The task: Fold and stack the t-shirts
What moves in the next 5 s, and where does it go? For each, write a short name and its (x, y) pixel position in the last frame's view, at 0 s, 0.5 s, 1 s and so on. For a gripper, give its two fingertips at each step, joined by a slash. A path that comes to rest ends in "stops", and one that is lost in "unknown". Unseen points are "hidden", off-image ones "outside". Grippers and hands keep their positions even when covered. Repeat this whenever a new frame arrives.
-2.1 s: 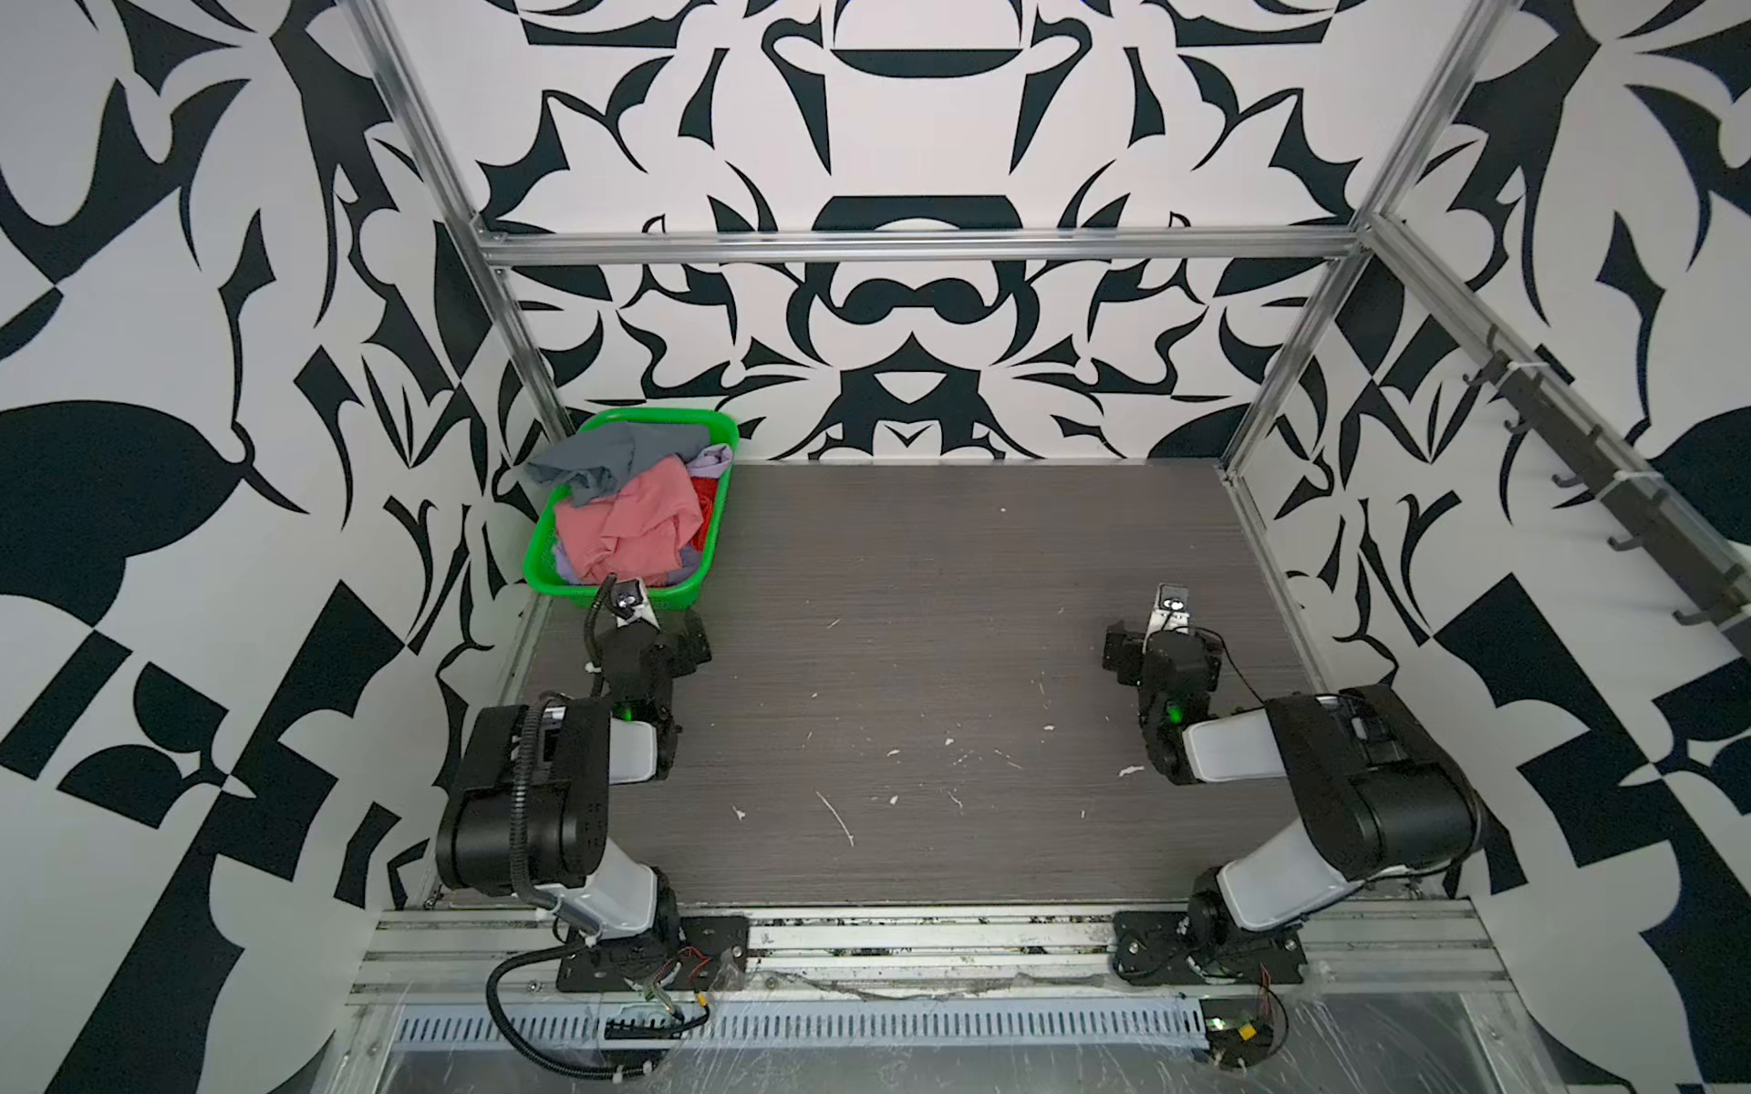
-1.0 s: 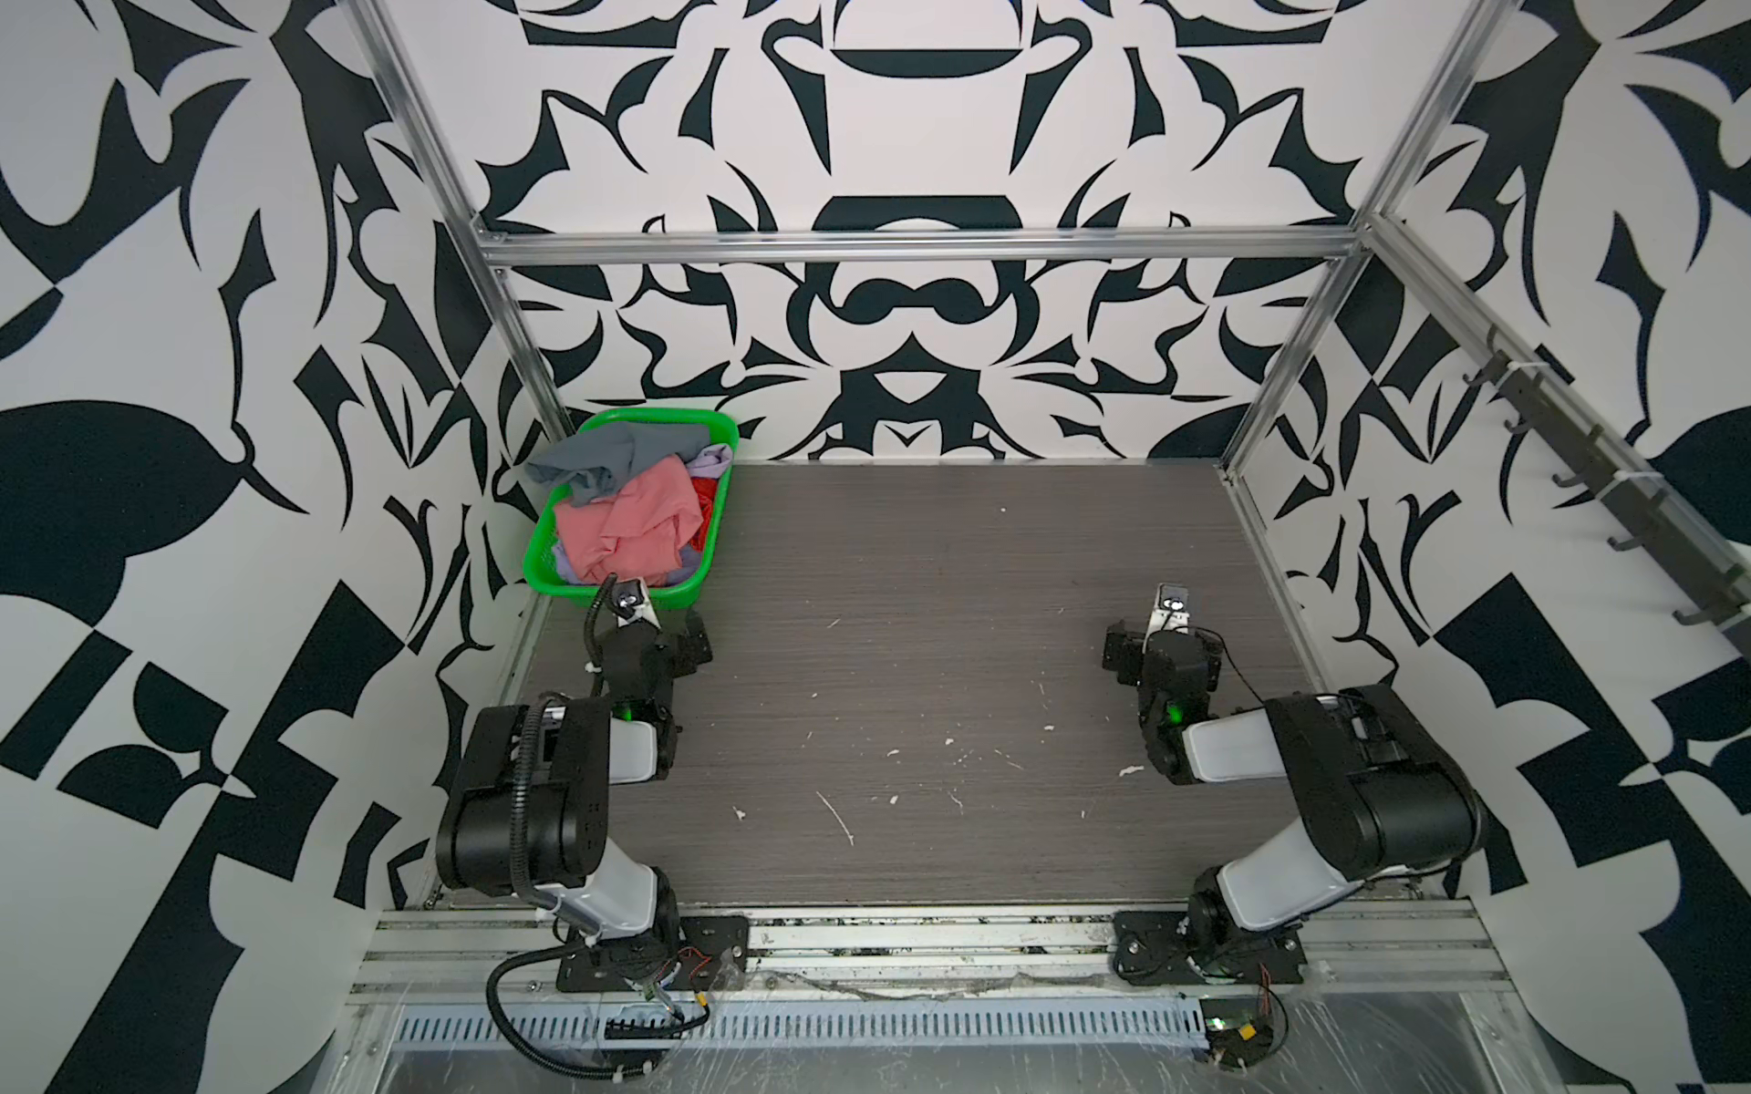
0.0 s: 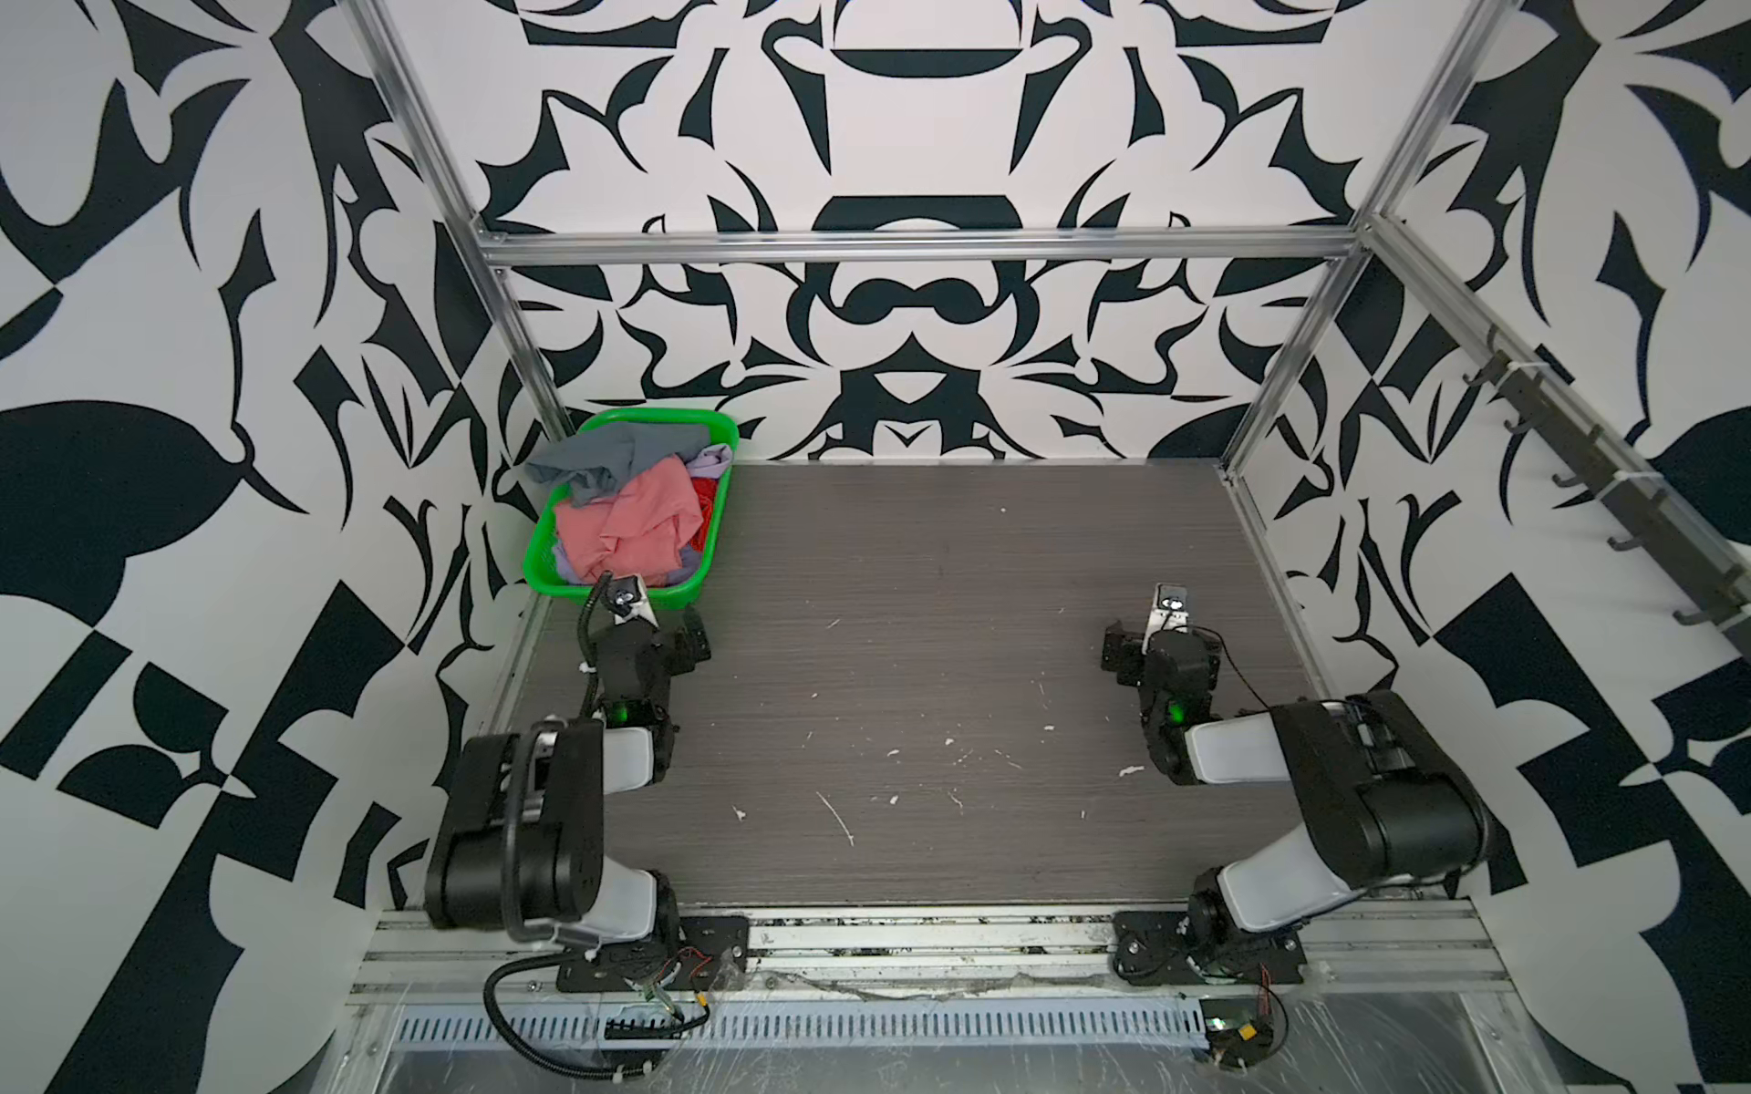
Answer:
grey-blue t-shirt: (610, 457) (610, 457) (610, 457) (610, 457) (610, 457) (613, 453) (660, 428) (807, 433) (873, 645) stops
robot's left gripper: (620, 622)/(688, 607) (665, 564)/(721, 531) (791, 629)/(839, 590) (641, 511)/(703, 474) (588, 503)/(633, 474) (621, 473)/(623, 471) (611, 386)/(613, 385) (781, 306)/(783, 307) (734, 468)/(802, 450) (759, 684)/(817, 661) (810, 752)/(846, 735)
robot's right gripper: (1121, 624)/(1190, 632) (1057, 557)/(1112, 575) (930, 632)/(980, 652) (988, 563)/(1042, 581) (1040, 574)/(1098, 595) (1043, 586)/(1101, 609) (1026, 590)/(1081, 610) (1032, 580)/(1089, 596) (1040, 573)/(1104, 585) (985, 634)/(1036, 643) (937, 685)/(986, 679)

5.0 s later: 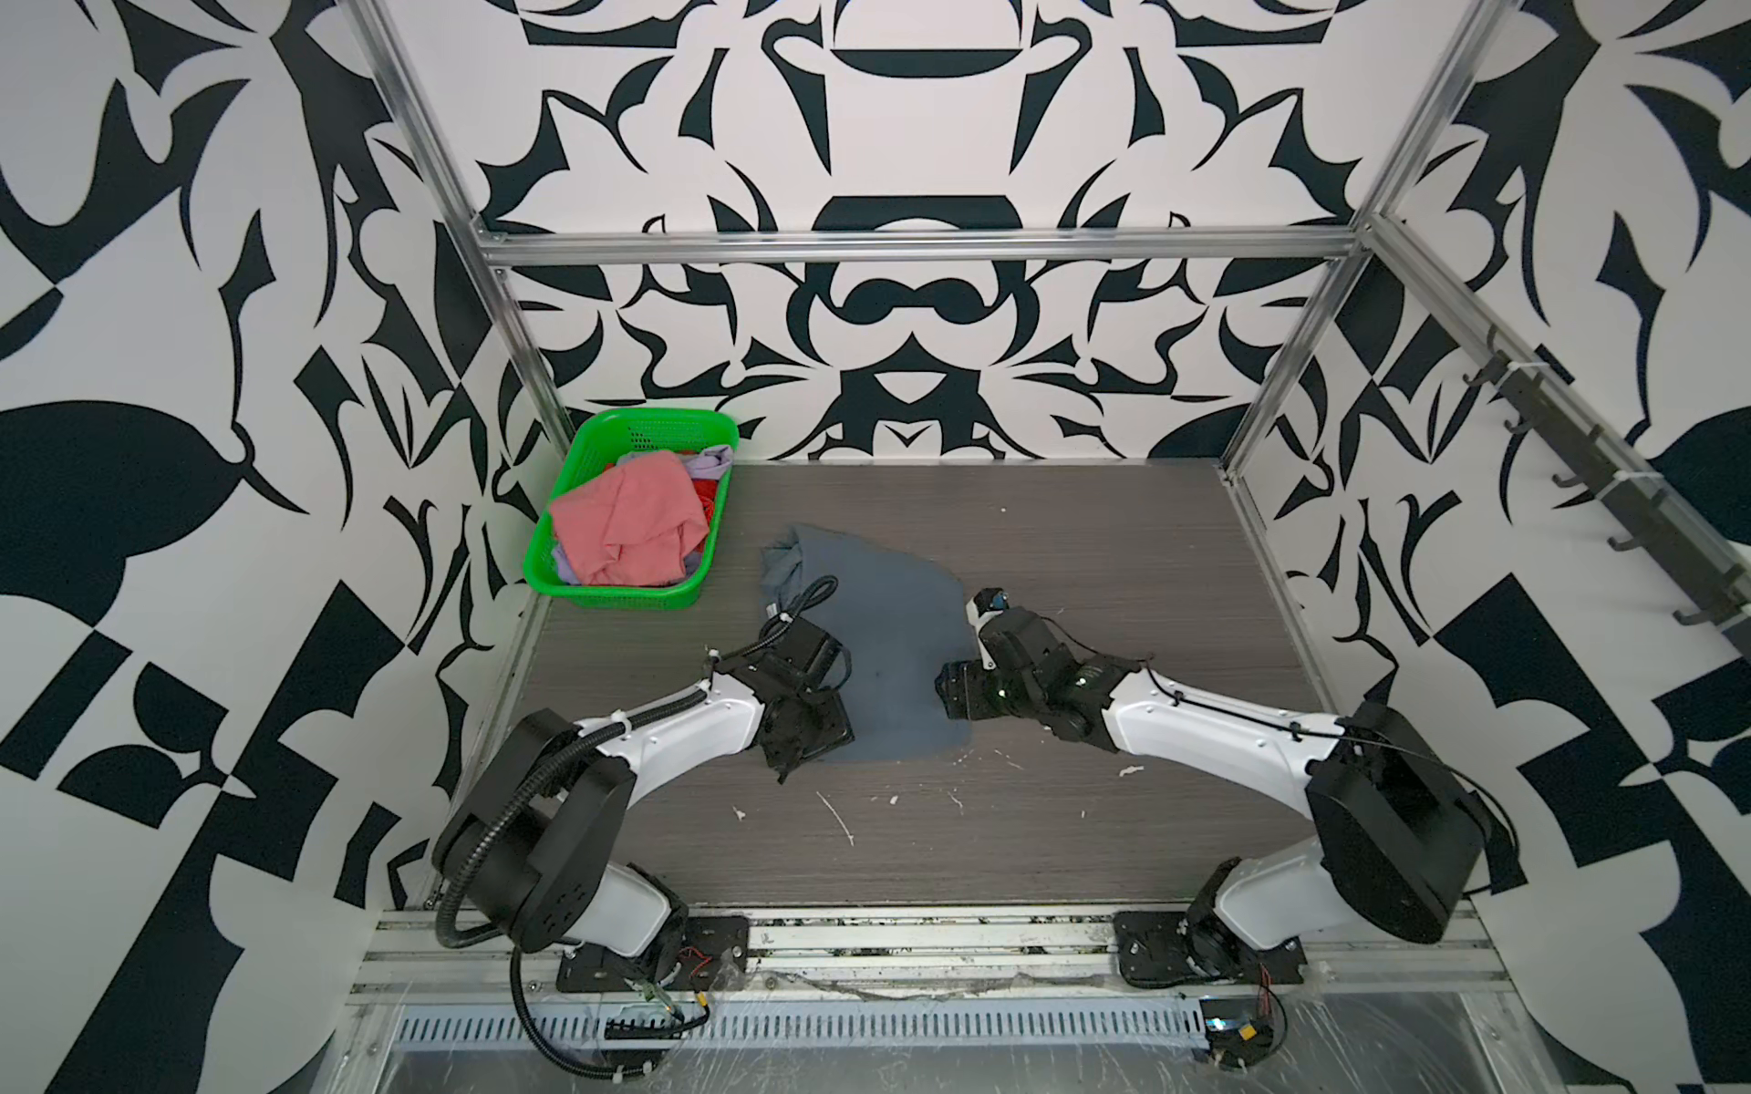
grey-blue t-shirt: (873, 645) (873, 637) (872, 613) (839, 591) (800, 545) (851, 629) (910, 679) (916, 681) (916, 681) (916, 681) (918, 666)
robot's left gripper: (810, 752)/(846, 735) (843, 695)/(852, 691) (855, 649)/(860, 647) (807, 526)/(809, 525) (663, 260)/(667, 260) (903, 314)/(924, 311) (816, 477)/(869, 467) (852, 642)/(896, 641) (863, 659)/(886, 659) (873, 648)/(875, 648) (886, 431)/(889, 431)
robot's right gripper: (937, 685)/(986, 679) (912, 711)/(957, 691) (920, 717)/(967, 691) (915, 602)/(917, 602) (797, 487)/(799, 486) (988, 510)/(990, 510) (1080, 600)/(1114, 606) (1055, 637)/(1086, 644) (1058, 663)/(1089, 673) (1063, 684)/(1092, 695) (1067, 694)/(1095, 705)

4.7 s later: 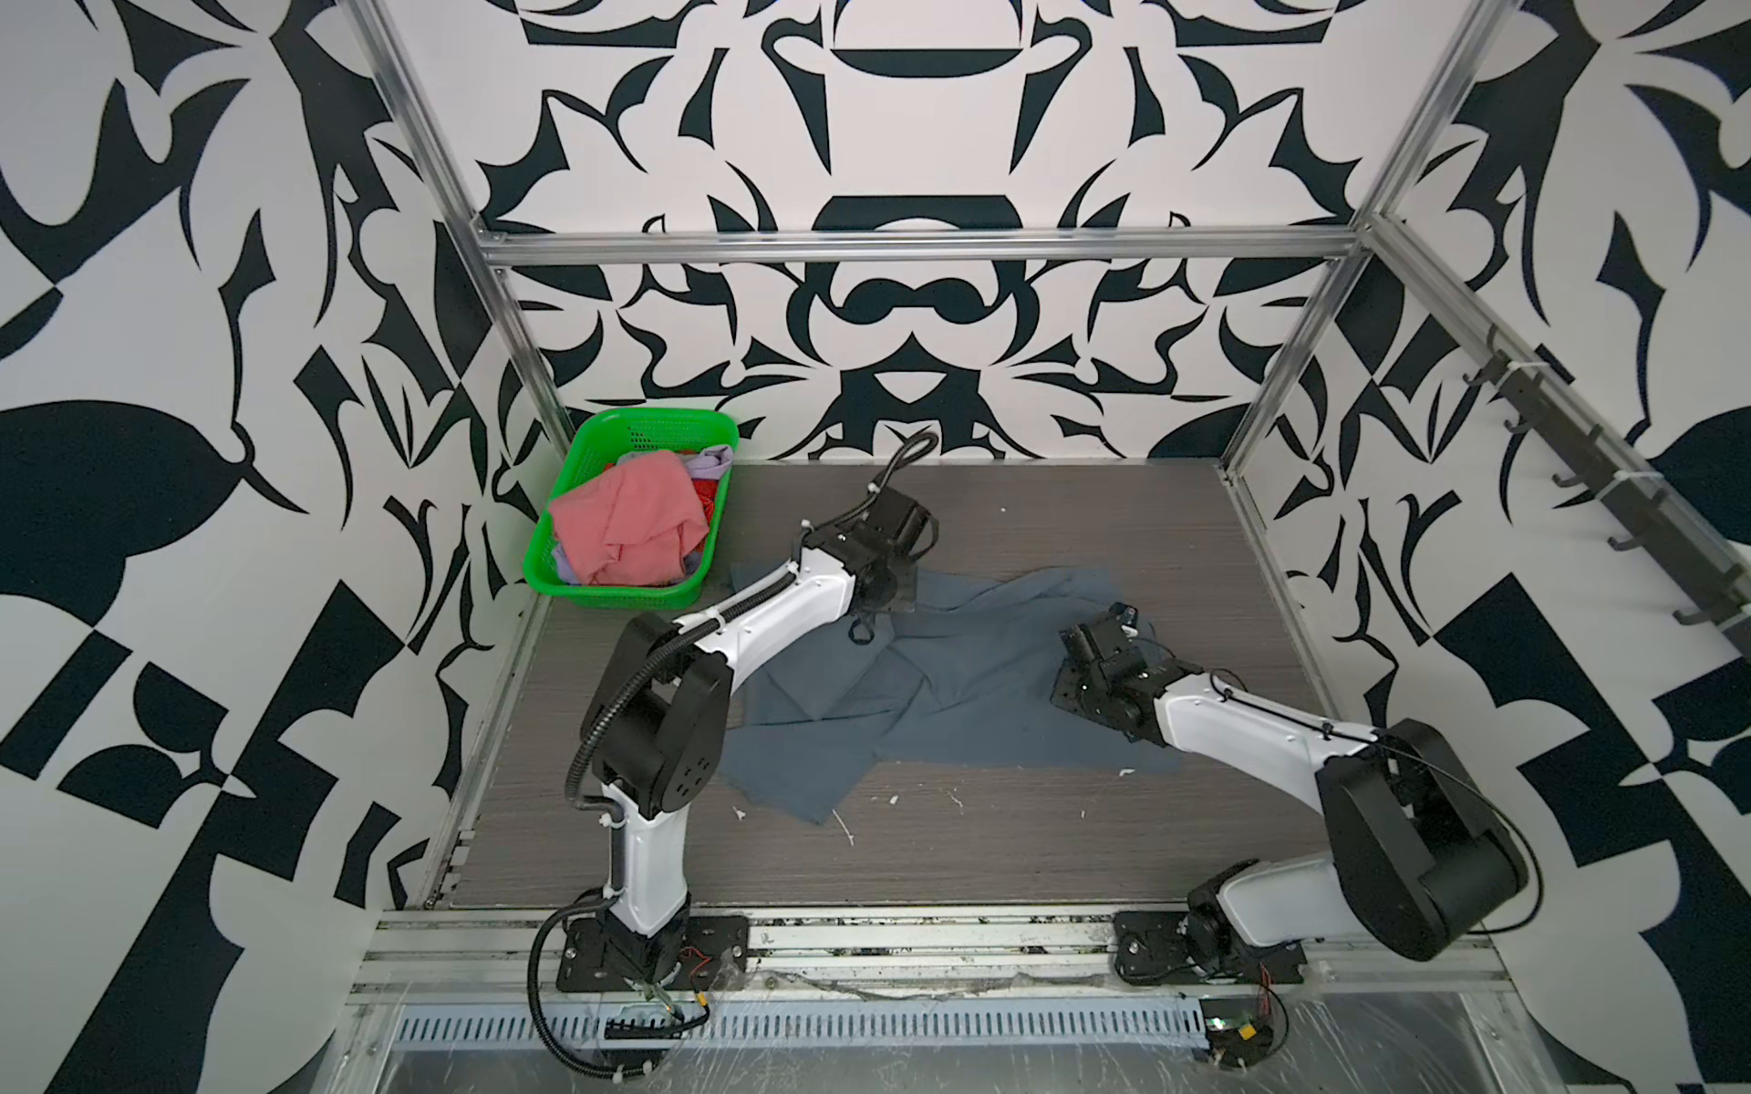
grey-blue t-shirt: (916, 681) (919, 656) (919, 656) (919, 656) (919, 656) (921, 655) (920, 652) (919, 651) (919, 651) (917, 642) (924, 559)
robot's left gripper: (883, 590)/(884, 590) (853, 411)/(898, 427) (759, 527)/(816, 534) (733, 688)/(786, 674) (751, 693)/(791, 679) (767, 684)/(790, 674) (755, 660)/(777, 652) (690, 740)/(732, 720) (695, 762)/(723, 741) (705, 723)/(705, 723) (616, 496)/(617, 496)
robot's right gripper: (1065, 684)/(1093, 695) (1067, 690)/(1095, 700) (1071, 665)/(1103, 676) (1111, 662)/(1151, 679) (1150, 711)/(1192, 733) (1152, 746)/(1159, 751) (1157, 693)/(1158, 694) (1152, 710)/(1152, 711) (1144, 707)/(1145, 708) (1146, 685)/(1147, 686) (1207, 453)/(1208, 454)

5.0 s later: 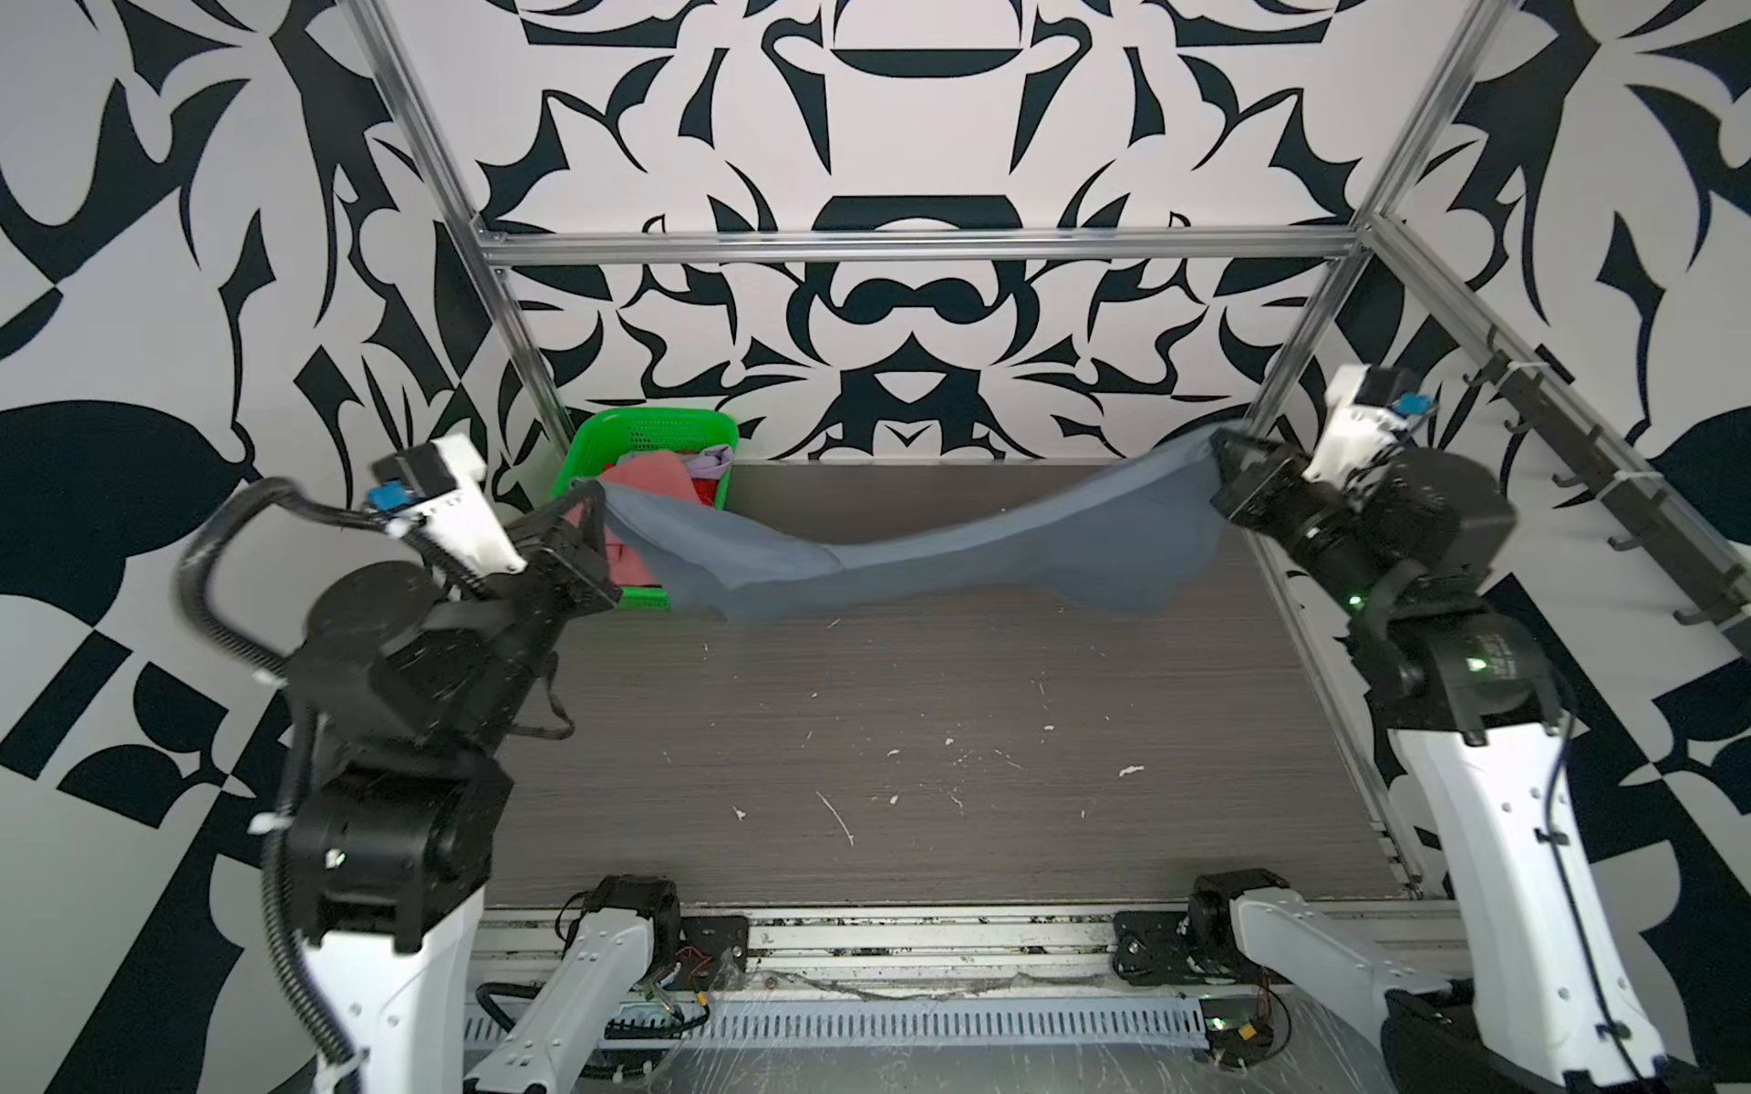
grey-blue t-shirt: (925, 552) (948, 570) (939, 484) (921, 447) (941, 564) (947, 583) (947, 584) (947, 585) (947, 587) (955, 598) (956, 616)
robot's left gripper: (605, 484)/(606, 484) (556, 287)/(557, 287) (712, 236)/(712, 236) (627, 305)/(627, 305) (725, 626)/(747, 597) (811, 587)/(844, 562) (840, 596)/(870, 573) (837, 599)/(866, 576) (835, 599)/(864, 575) (832, 602)/(861, 578) (826, 587)/(858, 567)
robot's right gripper: (1218, 433)/(1219, 434) (1322, 254)/(1323, 254) (1156, 243)/(1157, 243) (1283, 330)/(1285, 330) (1192, 599)/(1244, 627) (1110, 552)/(1148, 576) (1087, 593)/(1115, 611) (1112, 612)/(1140, 626) (1131, 636)/(1133, 637) (1205, 710)/(1212, 714) (1172, 641)/(1205, 664)

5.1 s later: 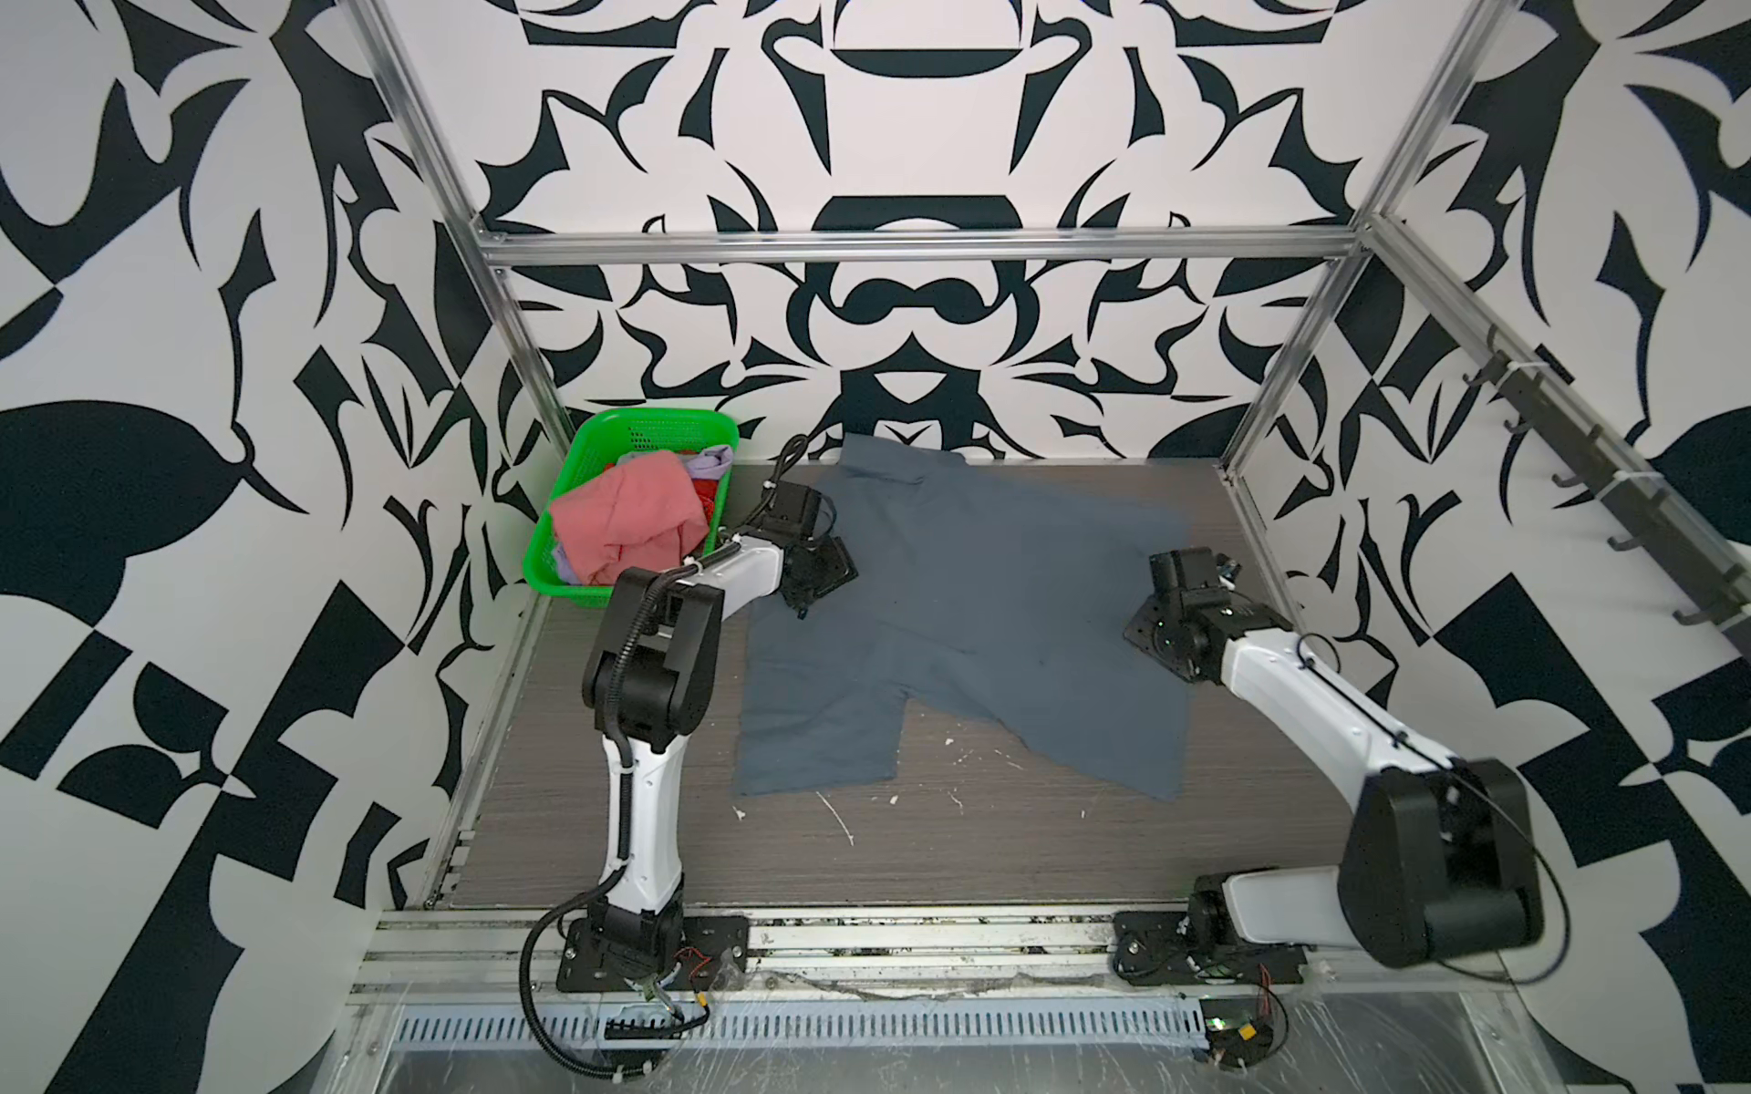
grey-blue t-shirt: (955, 621) (943, 641) (930, 652) (928, 654) (928, 654) (928, 654) (927, 659) (925, 670) stops
robot's left gripper: (820, 592)/(852, 572) (790, 640)/(822, 615) (795, 626)/(832, 605) (794, 545)/(828, 526) (794, 571)/(823, 553) (780, 550)/(815, 537) (790, 544)/(823, 530) (796, 580)/(826, 563) (785, 588)/(818, 573) (778, 516)/(813, 505) (773, 504)/(809, 494)
robot's right gripper: (1144, 629)/(1174, 649) (1086, 605)/(1110, 620) (1065, 566)/(1089, 580) (1048, 501)/(1071, 514) (1051, 556)/(1075, 567) (1065, 519)/(1094, 530) (1035, 516)/(1061, 526) (1048, 574)/(1076, 583) (1073, 569)/(1106, 580) (1085, 515)/(1120, 526) (1103, 532)/(1136, 545)

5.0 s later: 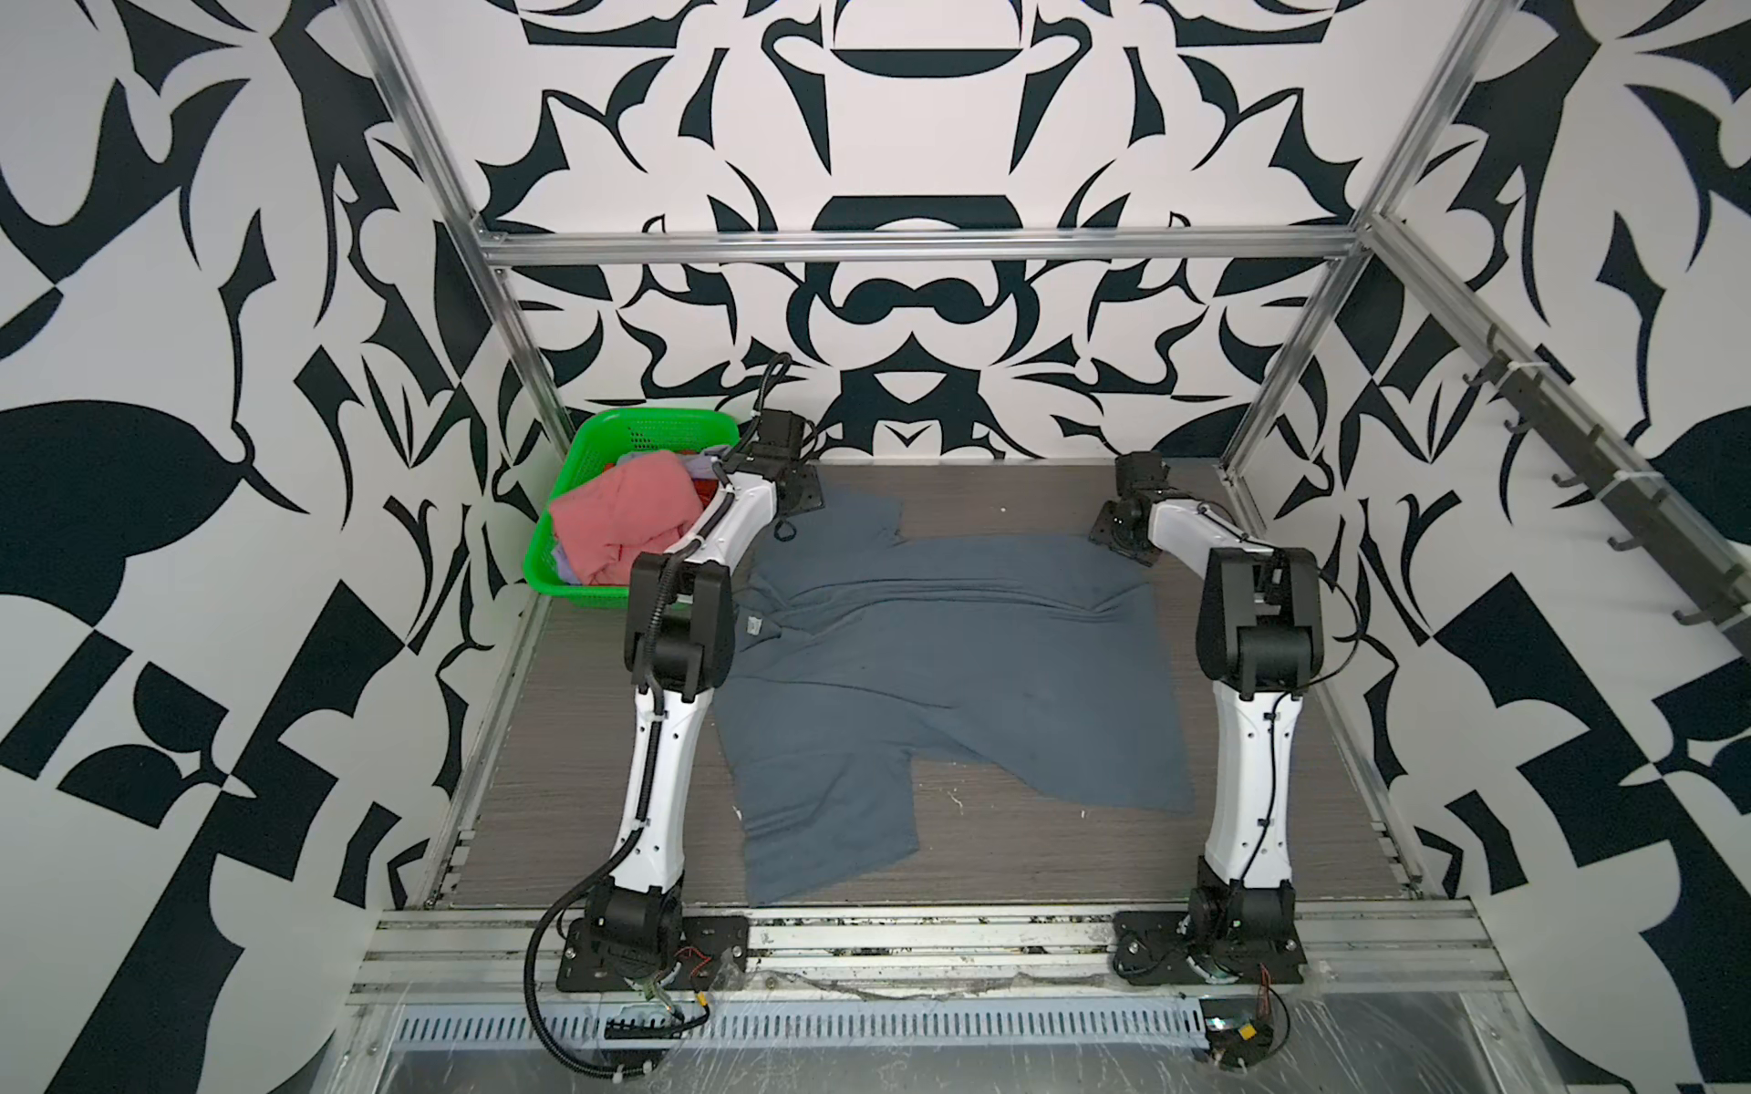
robot's left gripper: (772, 503)/(809, 493) (766, 504)/(800, 491) (795, 491)/(808, 484) (797, 486)/(798, 486) (776, 425)/(777, 425) (769, 486)/(770, 486) (765, 496)/(766, 496) (776, 433)/(777, 433) (773, 462)/(774, 462) (774, 553)/(797, 552) (777, 541)/(811, 539)
robot's right gripper: (1102, 531)/(1135, 545) (1090, 521)/(1117, 535) (1093, 528)/(1094, 529) (1101, 514)/(1102, 515) (1134, 469)/(1135, 470) (1136, 499)/(1137, 500) (1142, 496)/(1144, 496) (1138, 499)/(1139, 500) (1140, 500)/(1141, 501) (1153, 561)/(1181, 573) (1147, 556)/(1174, 573)

